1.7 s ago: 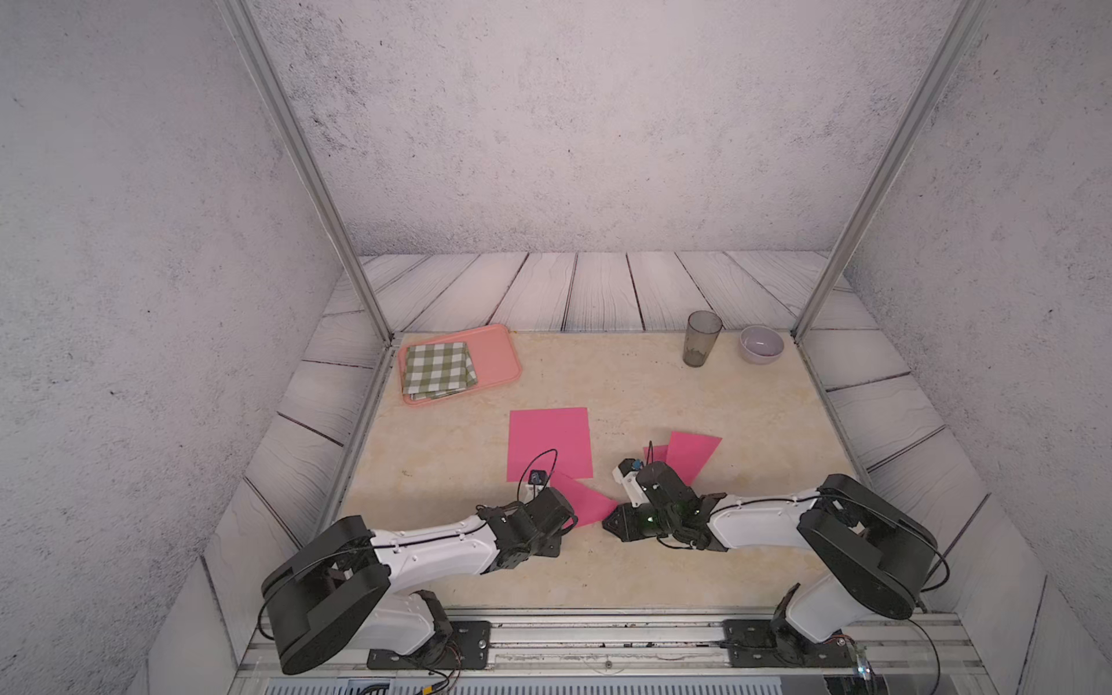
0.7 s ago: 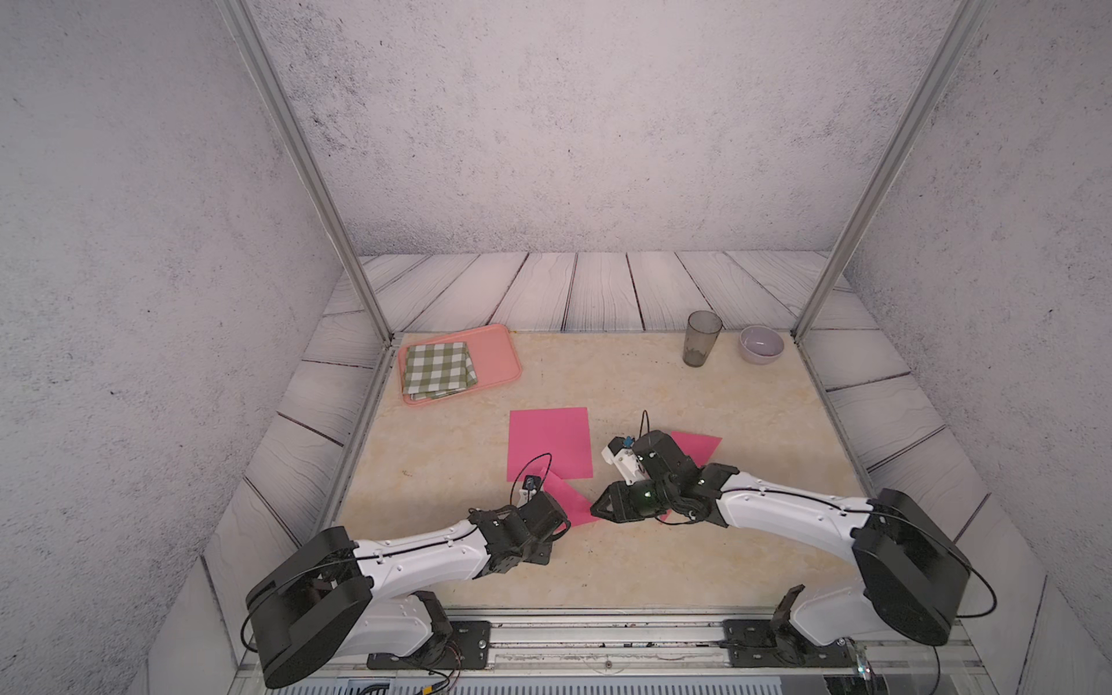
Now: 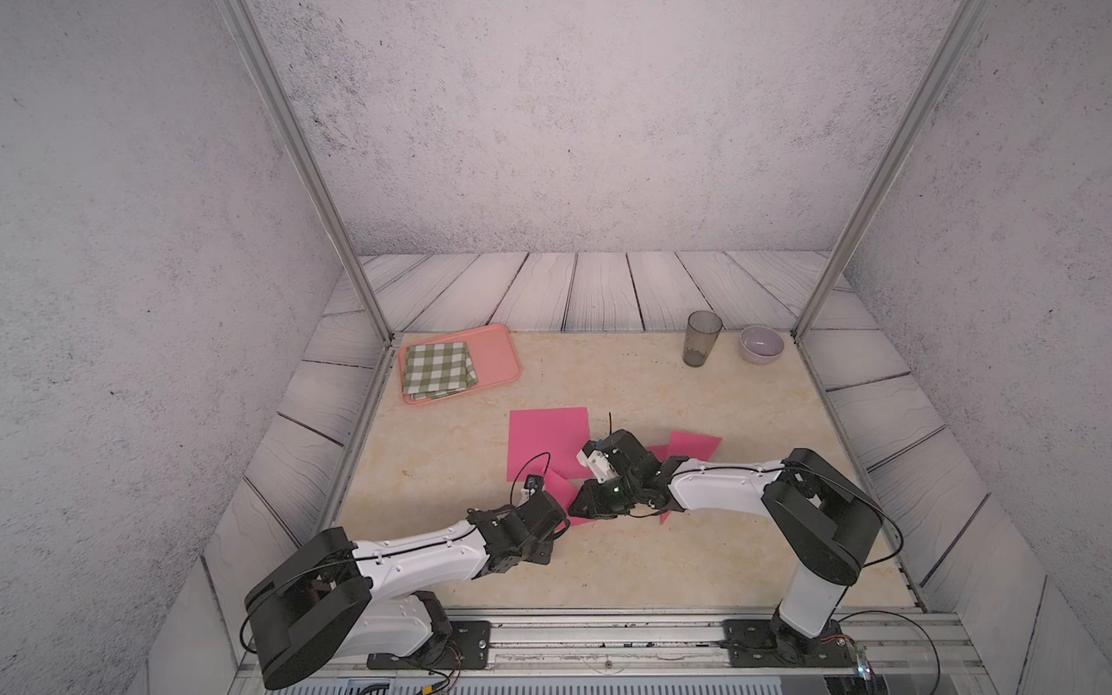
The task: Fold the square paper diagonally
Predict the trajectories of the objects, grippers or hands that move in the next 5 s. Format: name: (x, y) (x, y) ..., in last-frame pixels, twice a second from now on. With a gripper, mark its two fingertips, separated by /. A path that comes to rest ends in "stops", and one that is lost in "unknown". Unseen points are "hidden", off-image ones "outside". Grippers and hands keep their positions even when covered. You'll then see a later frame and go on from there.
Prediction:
pink folded paper triangle: (558, 507) (553, 505) (557, 507) (577, 511) (587, 513) stops
robot's left gripper: (538, 537)/(538, 537) (542, 530)/(542, 530) (557, 520)/(559, 520) (581, 528)/(582, 528) (585, 532)/(586, 532) (562, 532)/(563, 532) (555, 532)/(556, 532) (535, 536)/(536, 536) (528, 524)/(529, 524) (583, 503)/(584, 503) (590, 520)/(591, 520)
robot's right gripper: (569, 512)/(575, 512) (568, 515)/(573, 515) (575, 517)/(579, 517) (606, 527)/(610, 527) (615, 528)/(619, 528) stops

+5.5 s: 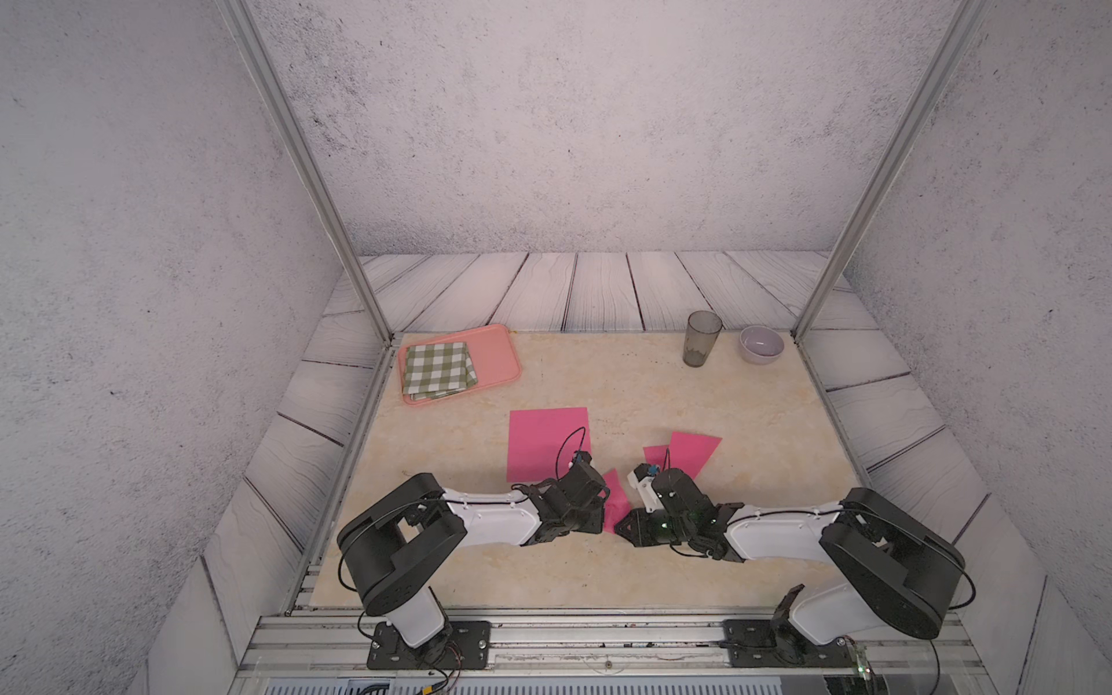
pink folded paper triangle: (603, 506) (608, 504) (611, 504) (612, 504) (612, 504) (612, 504) (612, 504) (612, 505) (620, 511) (638, 517) (637, 518)
robot's left gripper: (595, 514)/(596, 514) (600, 510)/(600, 510) (600, 510)/(600, 510) (600, 510)/(600, 510) (600, 510)/(600, 510) (600, 510)/(600, 510) (600, 511)/(600, 511) (599, 513)/(600, 513) (607, 517)/(608, 517) (629, 516)/(630, 517) (614, 509)/(633, 520)
robot's right gripper: (617, 531)/(621, 530) (630, 538)/(635, 538) (653, 523)/(662, 523) (632, 529)/(634, 529) (636, 545)/(637, 545) (646, 552)/(646, 552) (643, 529)/(646, 528) (638, 541)/(639, 541) (648, 552)/(648, 551) (666, 559)/(671, 560) (657, 529)/(667, 529)

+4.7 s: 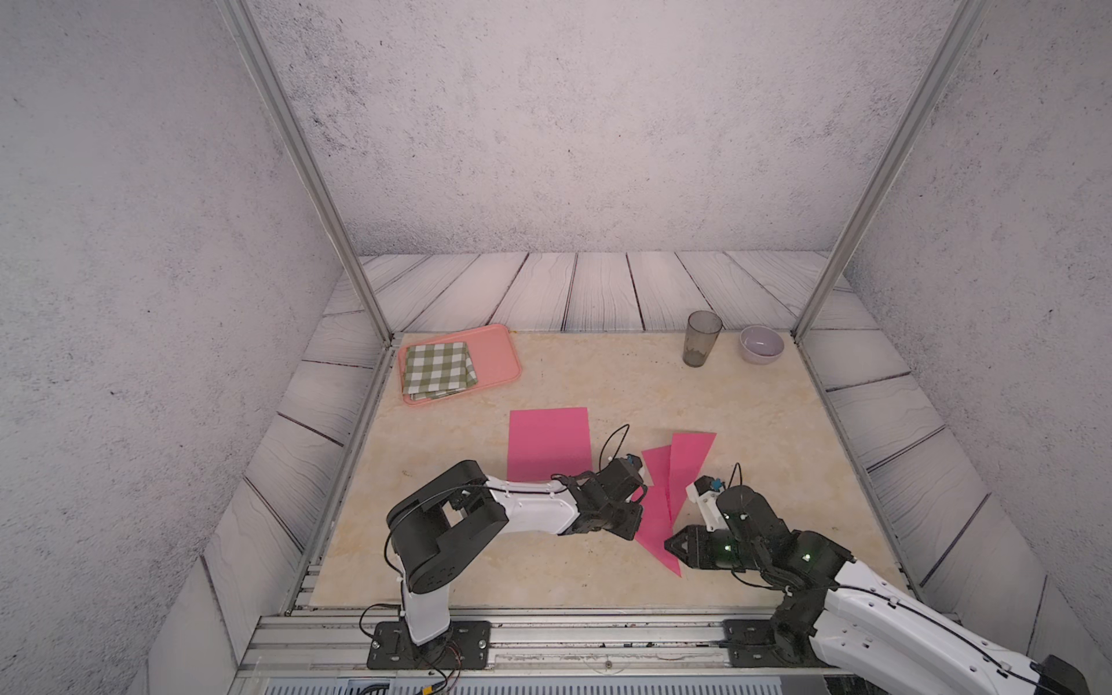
pink folded paper triangle: (646, 520) (631, 518) (631, 518) (631, 518) (632, 518) (630, 514) (624, 501) (614, 484) (608, 474) stops
pink square paper: (549, 443) (549, 443) (549, 443) (549, 443) (546, 444) (526, 452) (508, 470) (518, 500) (530, 524) (544, 539) (544, 539)
robot's left gripper: (634, 519)/(635, 520) (601, 491)/(625, 504) (532, 460)/(561, 464) (542, 438)/(568, 439) (533, 451)/(558, 450) (507, 459)/(535, 456) (491, 483)/(519, 475) (501, 515)/(532, 510) (517, 544)/(549, 545) (543, 535)/(575, 540) (499, 504)/(536, 503)
robot's right gripper: (665, 545)/(673, 546) (652, 521)/(663, 522) (621, 492)/(632, 492) (628, 522)/(637, 523) (629, 531)/(636, 531) (629, 529)/(635, 529) (620, 505)/(625, 506) (599, 463)/(604, 464) (592, 442)/(604, 444) (614, 480)/(633, 480) (615, 555)/(638, 556)

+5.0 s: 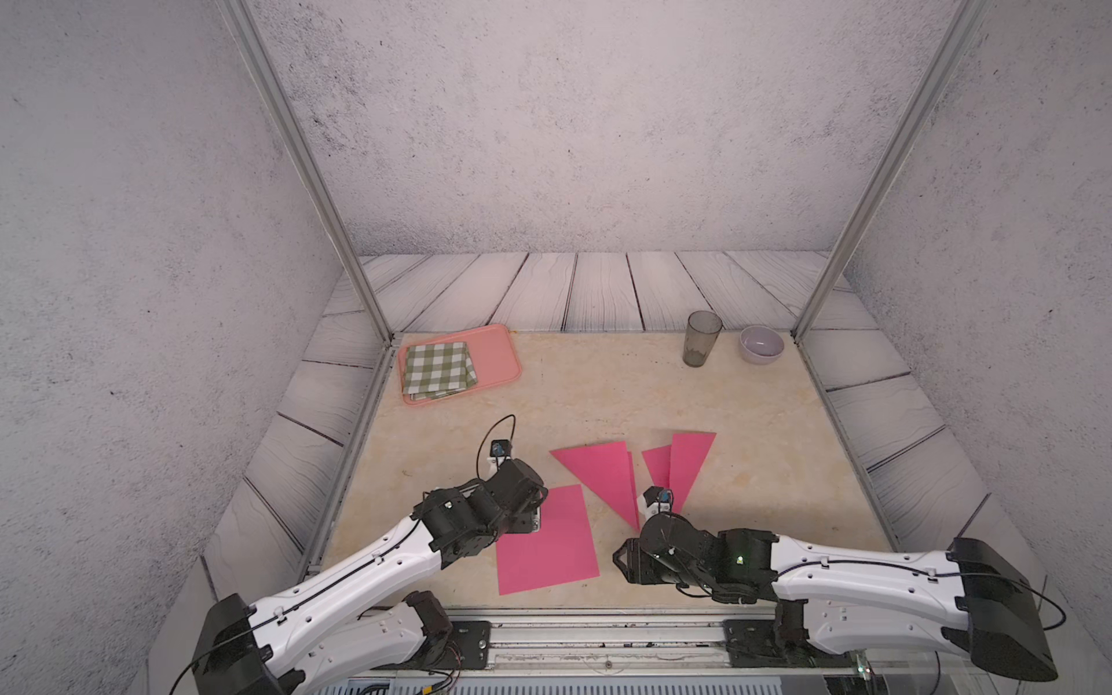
robot's right gripper: (615, 555)/(638, 556) (595, 560)/(619, 565) (581, 563)/(605, 570) (570, 550)/(590, 560) (572, 533)/(592, 541) (570, 532)/(591, 533) (562, 533)/(581, 531) (565, 534)/(587, 529) (560, 526)/(585, 516) (552, 531)/(580, 518) (555, 527)/(572, 519)

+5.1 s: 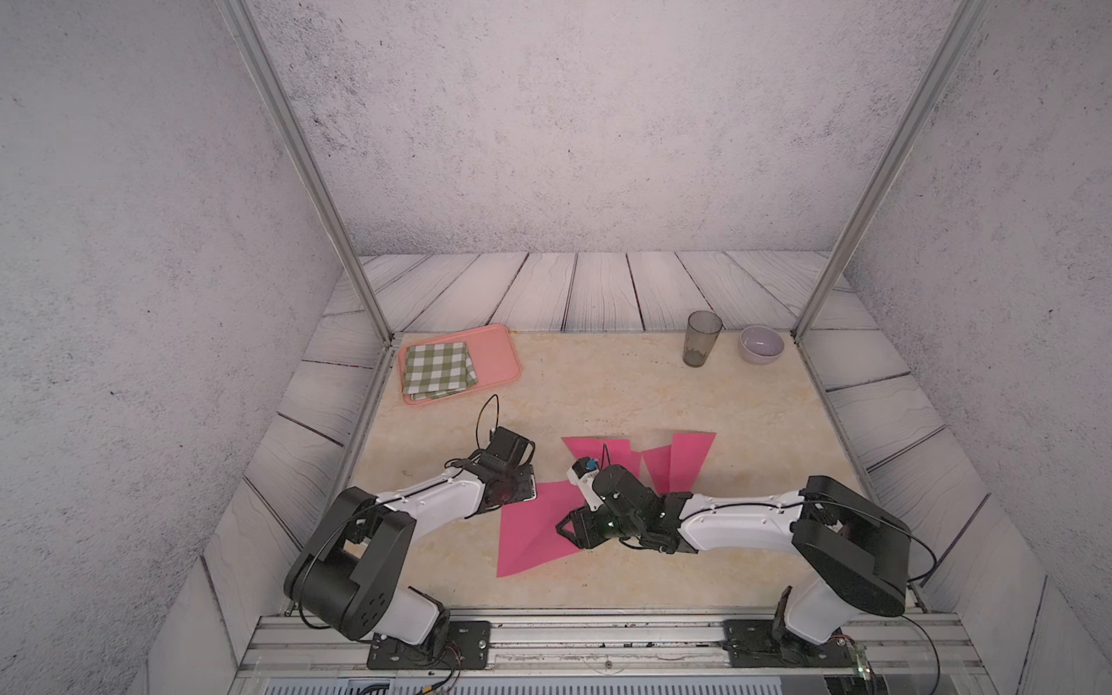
robot's left gripper: (504, 492)/(532, 487) (506, 502)/(534, 496) (497, 491)/(528, 486) (503, 523)/(530, 520) (524, 535)/(551, 540) (543, 544)/(572, 561) (549, 533)/(578, 551) (557, 543)/(585, 564) (556, 532)/(584, 551) stops
robot's right gripper: (557, 528)/(573, 521) (576, 536)/(579, 535) (574, 533)/(575, 533) (569, 534)/(571, 535) (575, 522)/(577, 523) stops

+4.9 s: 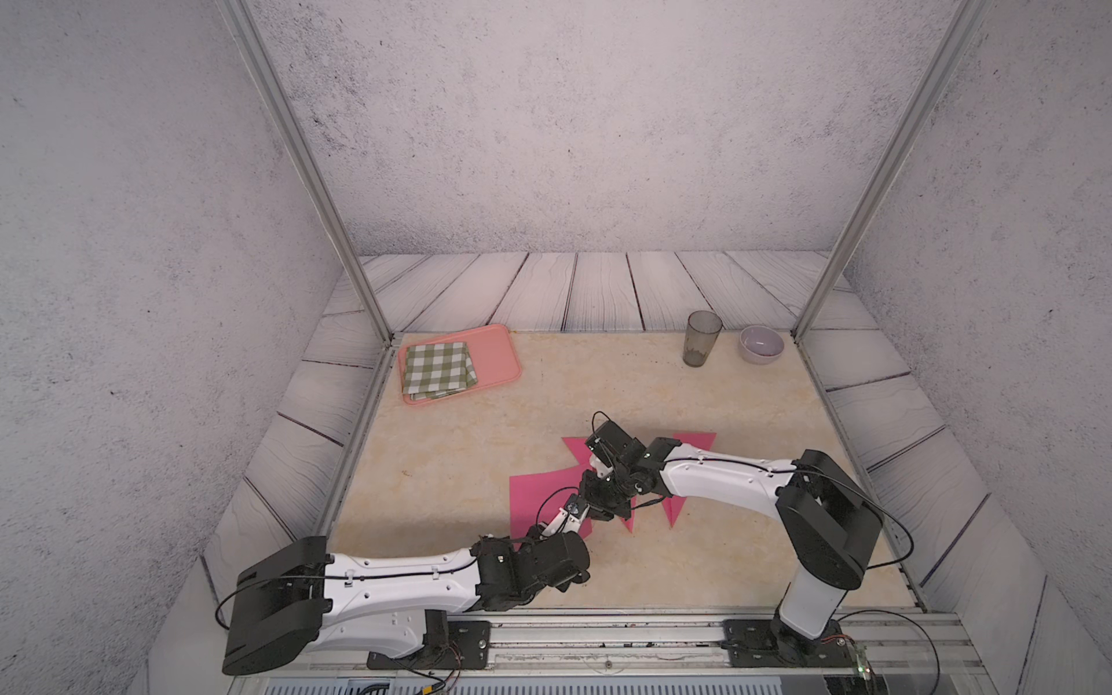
robot's left gripper: (559, 533)/(578, 547) (554, 531)/(582, 550) (560, 527)/(580, 541) (563, 532)/(569, 537) (558, 535)/(559, 535) (556, 535)/(557, 535) (555, 542)/(555, 542) (555, 548)/(556, 549) (551, 551)/(552, 552) (551, 552)/(552, 552) (535, 541)/(536, 542)
robot's right gripper: (575, 516)/(578, 517) (576, 513)/(578, 514) (578, 508)/(580, 509) (574, 506)/(578, 508) (565, 508)/(582, 515) (569, 488)/(589, 489) (550, 465)/(562, 462) (548, 490)/(552, 487) (545, 481)/(547, 479) (554, 487)/(555, 486) (560, 492)/(560, 492)

